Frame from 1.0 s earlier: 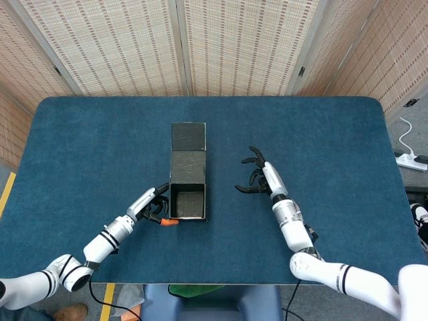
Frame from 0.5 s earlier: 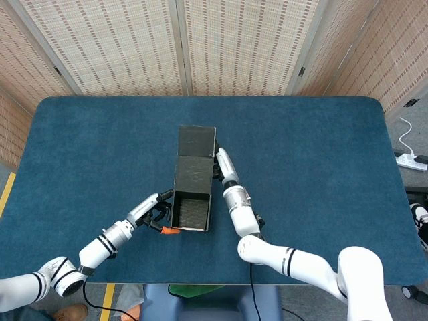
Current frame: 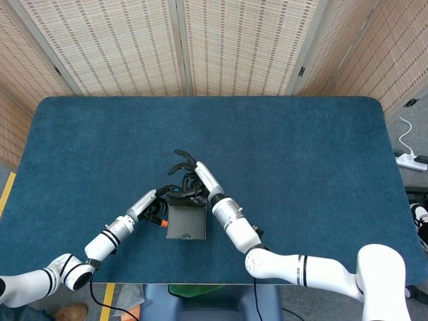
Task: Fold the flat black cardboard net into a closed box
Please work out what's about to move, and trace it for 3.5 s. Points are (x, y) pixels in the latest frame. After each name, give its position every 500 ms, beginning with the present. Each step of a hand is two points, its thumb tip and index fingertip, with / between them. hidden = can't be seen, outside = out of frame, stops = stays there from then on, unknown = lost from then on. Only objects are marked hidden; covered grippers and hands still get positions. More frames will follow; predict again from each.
black cardboard box: (187, 215) (186, 215) (183, 214) (183, 210) (183, 205) stops
left robot hand: (170, 225)/(179, 188) (171, 223)/(173, 188) (167, 225)/(170, 184) (154, 216)/(156, 172) (148, 211)/(150, 167) (145, 211)/(147, 166) (128, 209)/(129, 165) (95, 219)/(87, 175)
right robot hand: (168, 194)/(169, 173) (179, 220)/(175, 192) (182, 223)/(178, 193) (185, 221)/(175, 195) (186, 219)/(175, 200) (186, 215)/(178, 200) (208, 213)/(199, 190) (286, 219)/(283, 185)

